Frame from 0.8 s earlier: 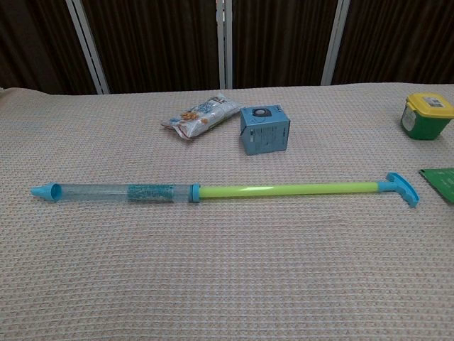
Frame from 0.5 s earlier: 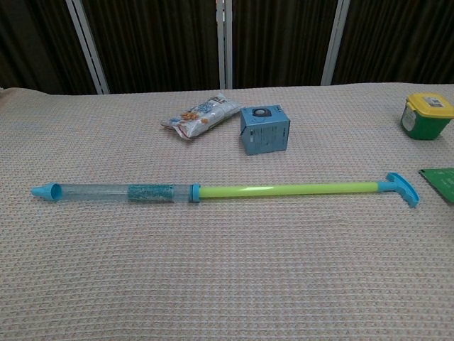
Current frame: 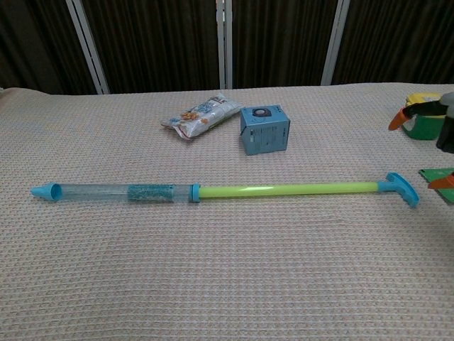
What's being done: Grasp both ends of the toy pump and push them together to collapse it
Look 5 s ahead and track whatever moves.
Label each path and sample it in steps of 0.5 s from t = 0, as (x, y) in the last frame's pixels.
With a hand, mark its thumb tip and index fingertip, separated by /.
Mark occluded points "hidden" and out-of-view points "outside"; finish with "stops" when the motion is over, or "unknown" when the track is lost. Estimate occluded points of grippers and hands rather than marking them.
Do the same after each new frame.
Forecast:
green and blue toy pump: (225, 191) (225, 191) (225, 191) (225, 192) (224, 191) (224, 186) (228, 183) (229, 180) (231, 176) (230, 166) (226, 171)
left robot hand: outside outside outside outside outside (64, 203)/(91, 161) (72, 198)/(92, 169) (72, 199)/(86, 177) (79, 189)/(87, 173) (99, 178)/(107, 163) (135, 181)/(143, 164)
right robot hand: (429, 187)/(390, 129) (394, 189)/(372, 158) (371, 193)/(359, 178) (366, 196)/(358, 184) (363, 194)/(359, 182) (364, 188)/(360, 177) (366, 185)/(362, 173) (367, 183)/(364, 170) (366, 181)/(362, 168) (345, 170)/(342, 158) (305, 178)/(301, 166)

